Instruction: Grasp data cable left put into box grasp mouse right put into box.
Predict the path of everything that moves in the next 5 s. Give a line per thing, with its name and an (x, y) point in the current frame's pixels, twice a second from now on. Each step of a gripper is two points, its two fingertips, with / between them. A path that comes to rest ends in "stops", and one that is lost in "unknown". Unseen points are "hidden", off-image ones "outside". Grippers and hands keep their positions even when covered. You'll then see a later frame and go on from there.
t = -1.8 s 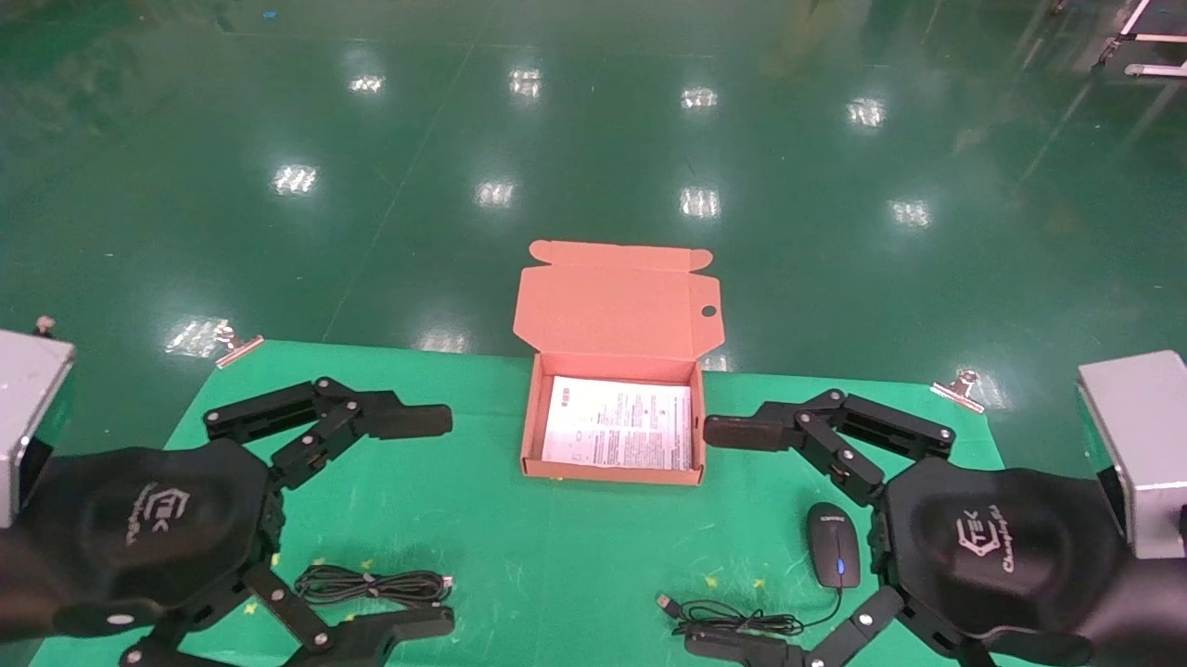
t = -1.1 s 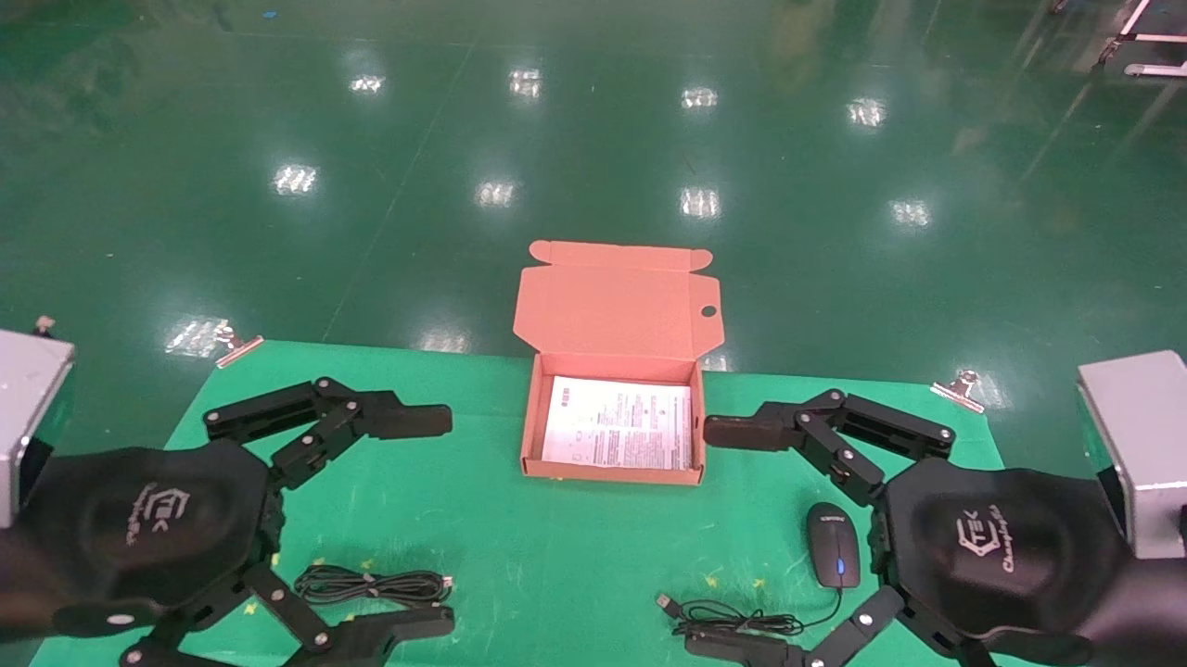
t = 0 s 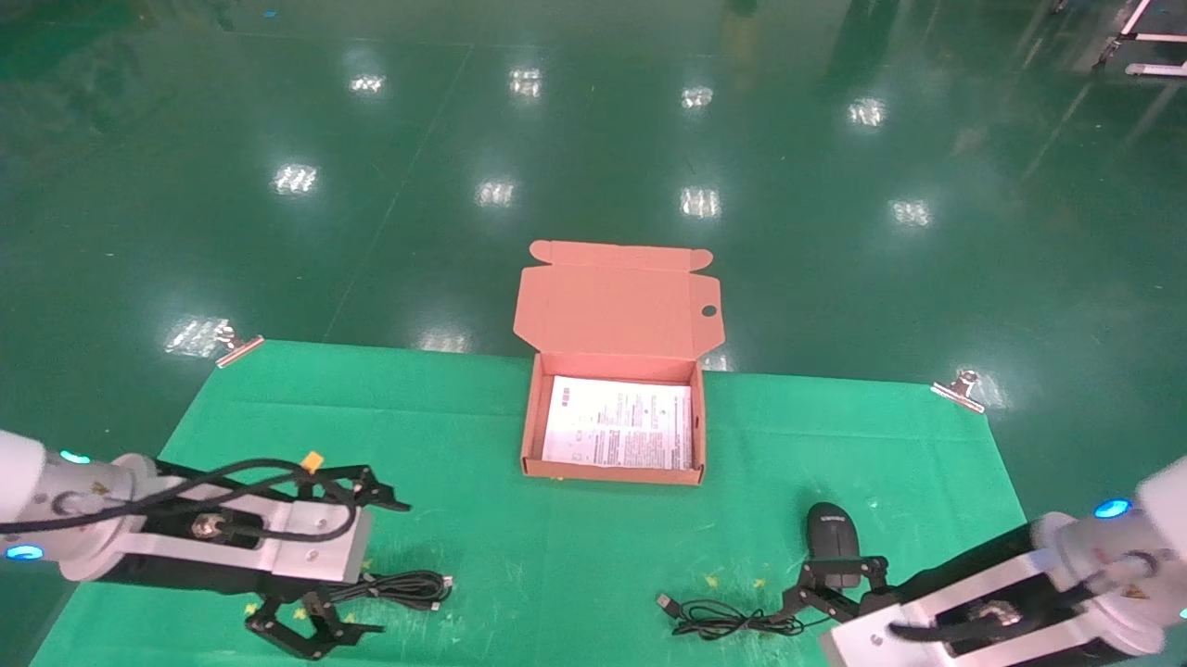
black coiled data cable: (373, 585) (373, 585) (373, 585) (373, 585) (373, 585) (373, 585) (364, 567) (354, 548) (359, 512) (385, 448) (411, 385)
black wired mouse: (833, 547) (833, 547) (833, 547) (833, 547) (833, 547) (833, 547) (834, 544) (836, 542) (814, 518) (757, 459) (700, 400)
robot's left gripper: (390, 640)/(414, 539) (337, 637)/(363, 552) (357, 639)/(368, 560) (369, 630)/(374, 557) (367, 628)/(370, 557) (370, 622)/(372, 563) (374, 609)/(375, 577) (371, 591)/(372, 579) (363, 489)/(364, 479) (417, 368)/(416, 358) (434, 329)/(433, 319)
robot's right gripper: outside/(770, 634) outside/(813, 635) outside/(777, 599) outside/(756, 593) outside/(751, 599) outside/(752, 605) (769, 653)/(754, 619) (765, 623)/(762, 613) (783, 460)/(782, 455) (687, 303)/(686, 298) (630, 263)/(628, 257)

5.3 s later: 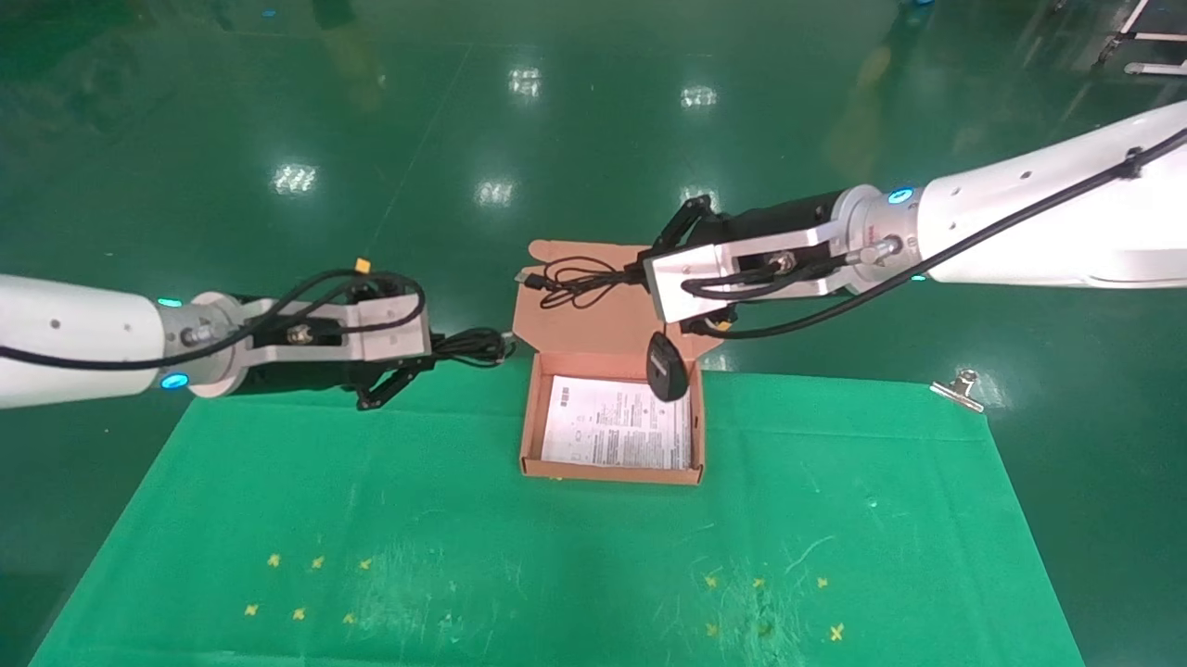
black coiled data cable: (427, 346) (380, 382) (368, 388) (367, 387) (367, 387) (421, 396) (538, 402) (565, 406) (592, 411) (608, 413) (607, 417)
black wired mouse: (666, 365) (633, 391) (581, 410) (608, 431) (606, 443) (612, 445) (610, 448) (609, 449) stops
robot's left gripper: (433, 357)/(432, 347) (395, 403)/(395, 393) (368, 406)/(367, 397) (368, 406)/(367, 397) (373, 407)/(372, 398) (445, 416)/(445, 407) (538, 409)/(537, 401) (587, 406)/(587, 397) (614, 415)/(614, 407) (609, 415)/(609, 404) (560, 367)/(558, 338)
robot's right gripper: (633, 276)/(632, 270) (616, 307)/(615, 302) (579, 340)/(578, 335) (639, 364)/(640, 360) (646, 389)/(647, 384) (655, 394)/(657, 378) (729, 363)/(737, 322) (790, 359)/(806, 293) (822, 367)/(843, 289) (826, 368)/(848, 289) (827, 309)/(849, 225)

